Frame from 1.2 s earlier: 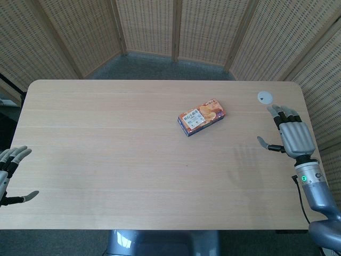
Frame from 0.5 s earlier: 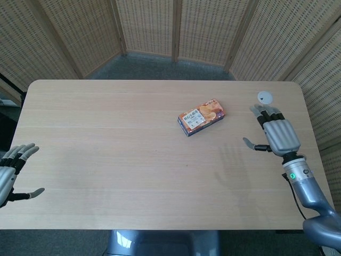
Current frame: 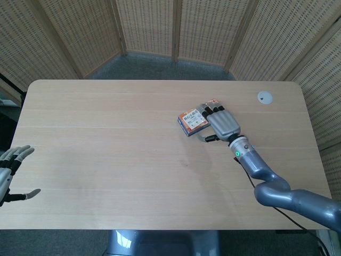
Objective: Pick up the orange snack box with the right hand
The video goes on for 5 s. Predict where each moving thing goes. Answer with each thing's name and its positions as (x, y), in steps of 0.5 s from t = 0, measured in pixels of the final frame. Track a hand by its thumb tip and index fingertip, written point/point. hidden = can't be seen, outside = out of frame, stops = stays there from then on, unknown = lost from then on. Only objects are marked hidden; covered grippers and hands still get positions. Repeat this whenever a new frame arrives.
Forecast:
orange snack box: (201, 117) (201, 117) (203, 118) (210, 124) (220, 132) stops
left hand: (40, 190)/(34, 149) (36, 191)/(28, 151) (35, 191)/(28, 151) (41, 190)/(36, 149) (47, 189)/(43, 148) (41, 193)/(36, 152) (38, 193)/(32, 152) stops
right hand: (197, 134)/(197, 107) (191, 131)/(193, 108) (197, 133)/(199, 112) (215, 143)/(219, 122) (236, 153)/(239, 131) (231, 147)/(220, 125) (220, 145)/(206, 124) (217, 144)/(204, 123) (218, 145)/(204, 123) stops

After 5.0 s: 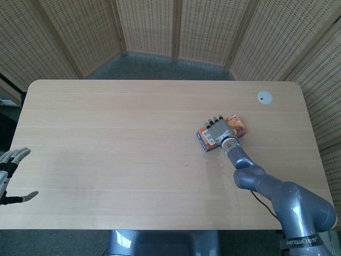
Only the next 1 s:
orange snack box: (222, 133) (223, 132) (224, 118)
right hand: (221, 145)/(205, 123) (220, 143)/(207, 121) (221, 132)/(210, 105)

